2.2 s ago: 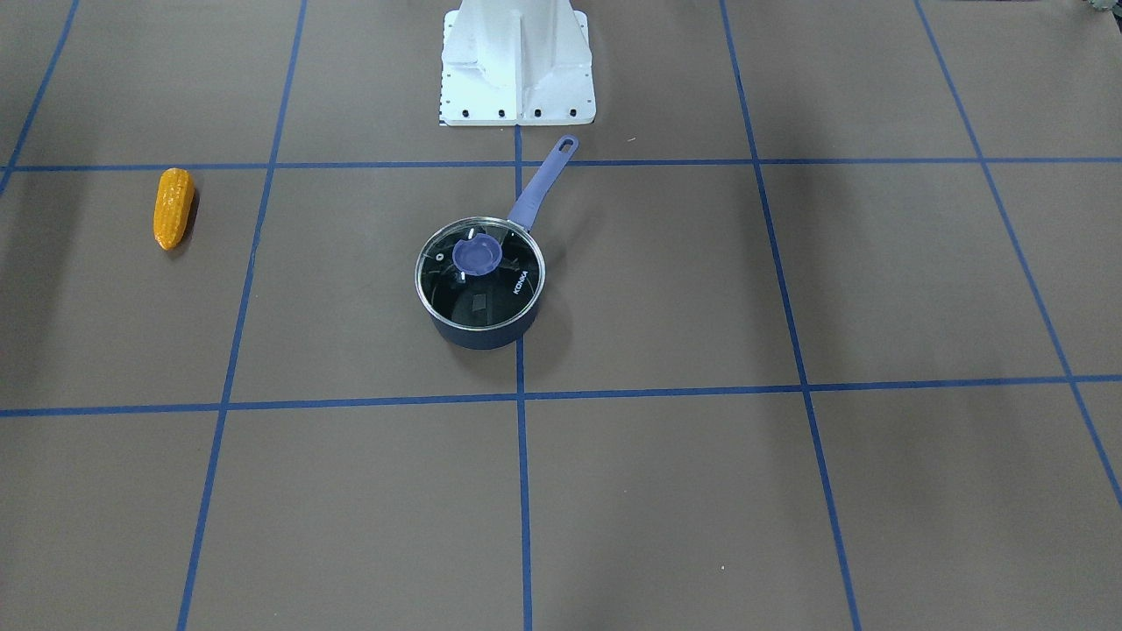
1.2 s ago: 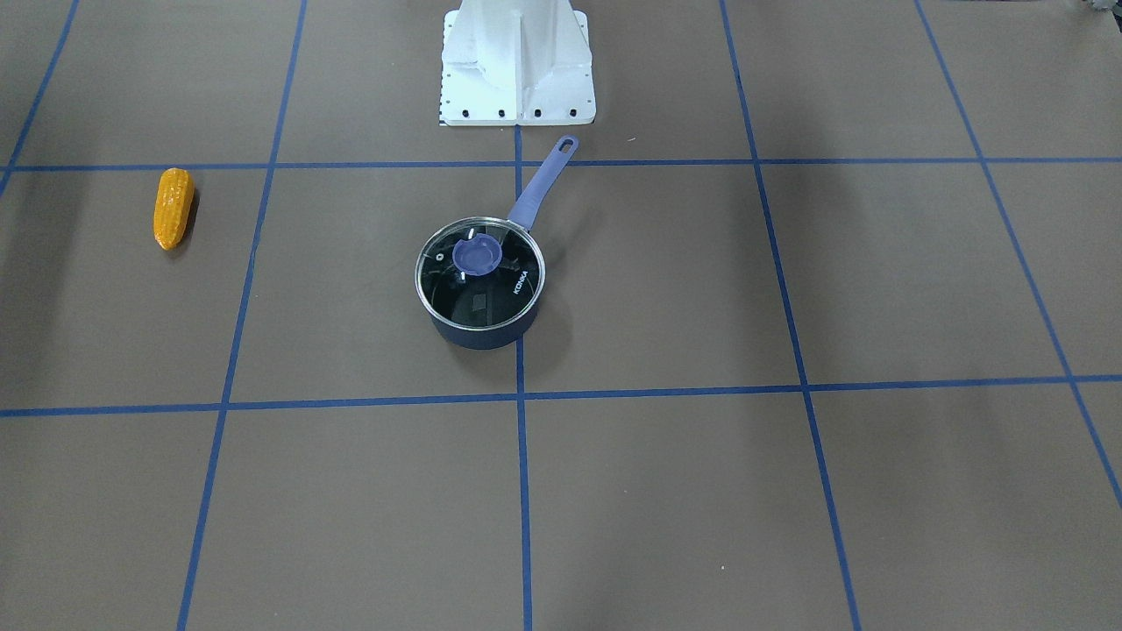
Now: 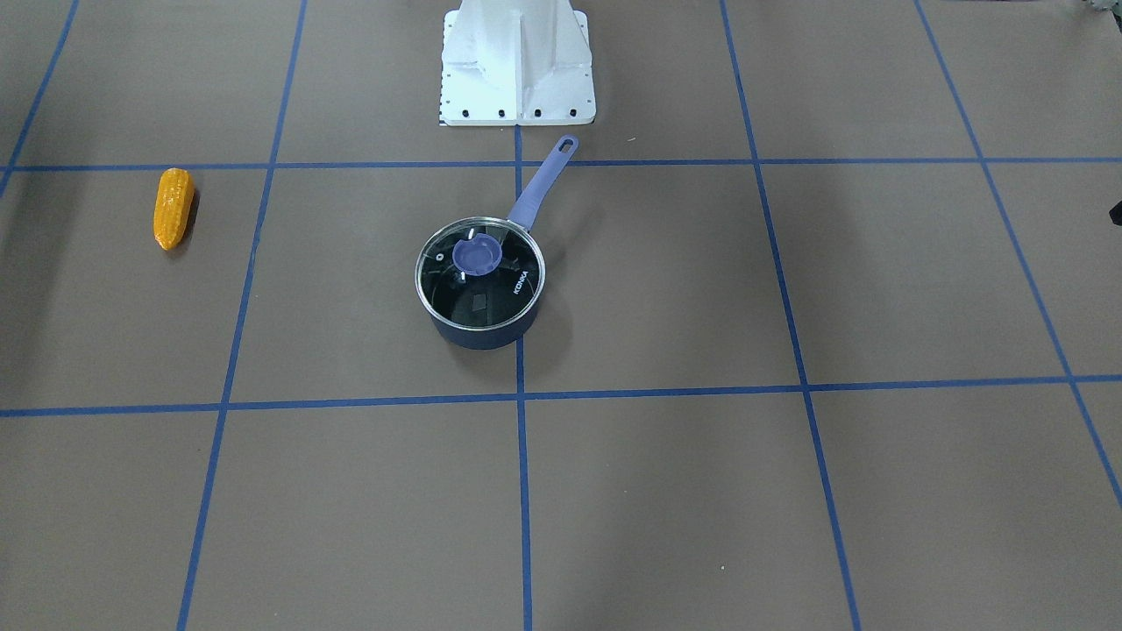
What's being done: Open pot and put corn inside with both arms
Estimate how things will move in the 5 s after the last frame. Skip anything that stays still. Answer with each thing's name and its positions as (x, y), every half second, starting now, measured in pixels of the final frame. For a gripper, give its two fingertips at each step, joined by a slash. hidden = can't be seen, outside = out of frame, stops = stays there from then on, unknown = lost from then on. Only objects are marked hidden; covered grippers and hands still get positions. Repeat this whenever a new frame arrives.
glass lid with blue knob: (480, 272) (480, 272) (480, 272) (480, 272) (480, 272) (480, 272) (480, 272) (480, 272) (477, 271) (529, 268) (681, 263)
robot's left gripper: outside/(1117, 224) (1029, 294)/(948, 269) (805, 286)/(725, 274) (619, 251)/(540, 253) (516, 239)/(444, 249) (499, 254)/(432, 264) (505, 257)/(439, 266) (512, 256)/(447, 265) (503, 260)/(454, 266) (499, 240)/(450, 243) (641, 234)/(589, 230)

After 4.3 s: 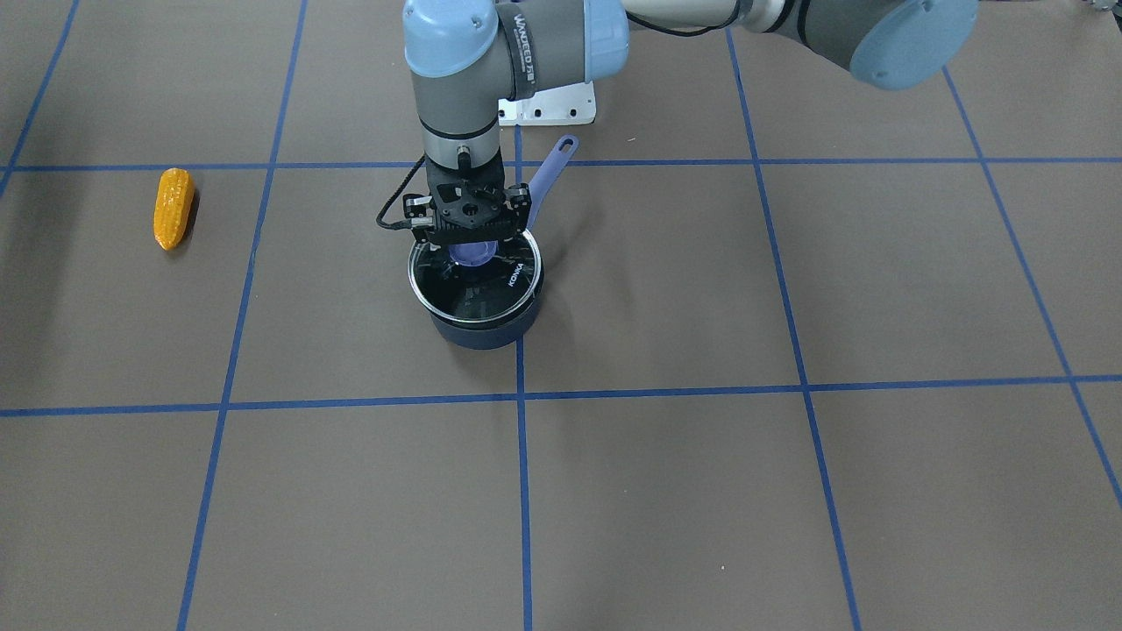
glass lid with blue knob: (475, 270) (628, 265) (780, 259) (930, 254) (951, 257) (969, 260) stops
robot's left gripper: (497, 252)/(449, 257) (562, 227)/(510, 226) (800, 252)/(745, 241) (964, 250)/(914, 234) (999, 236)/(955, 222) (1001, 255)/(961, 242) (1005, 258)/(949, 238) (989, 261)/(934, 239) (1056, 267)/(988, 245) (1104, 264)/(1031, 240) (1108, 261)/(1034, 237)
robot's right gripper: outside outside outside outside outside outside outside outside (2, 233)/outside (110, 222)/(51, 226) (151, 206)/(91, 211)

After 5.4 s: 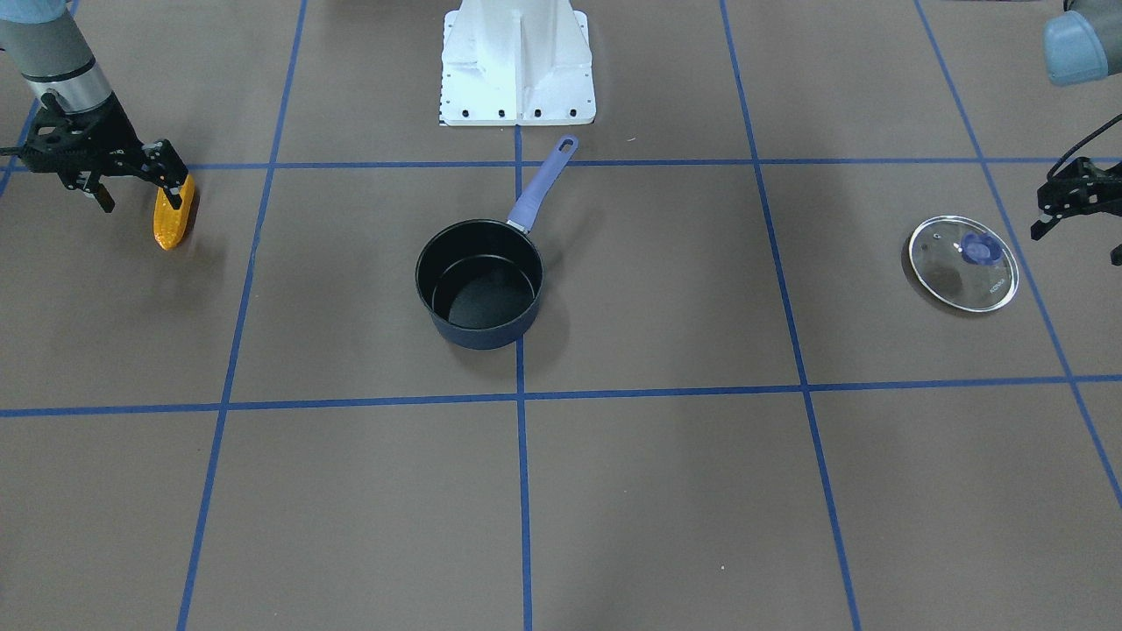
yellow corn cob: (174, 209) (171, 209) (177, 208) (248, 218) (364, 237) (430, 260) (471, 284) (476, 289) (471, 289) stops
robot's left gripper: (1110, 261)/(1037, 237) (1112, 261)/(1038, 237) (1111, 261)/(1037, 237) (1111, 260)/(1037, 236) (1109, 260)/(1036, 237) (1109, 260)/(1036, 237) (1108, 256)/(1036, 234) (1109, 250)/(1038, 229) outside/(1062, 215) outside/(1115, 182) outside
robot's right gripper: (175, 207)/(111, 209) (194, 214)/(136, 216) (191, 217)/(163, 219) (234, 237)/(206, 239) (368, 254)/(337, 253) (477, 268)/(446, 265) (500, 293)/(452, 290) (474, 313)/(405, 308) (322, 364)/(241, 364) (83, 368)/outside outside

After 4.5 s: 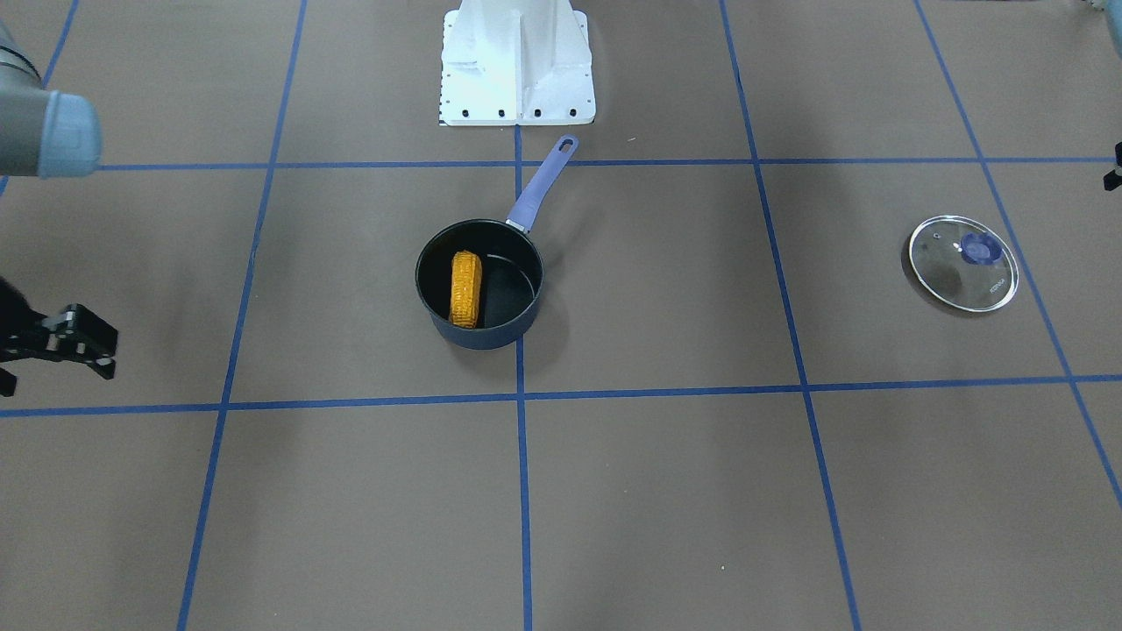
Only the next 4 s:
robot's left gripper: outside/(1109, 186) outside outside outside outside outside stops
robot's right gripper: (104, 372)/(12, 387) outside outside outside stops

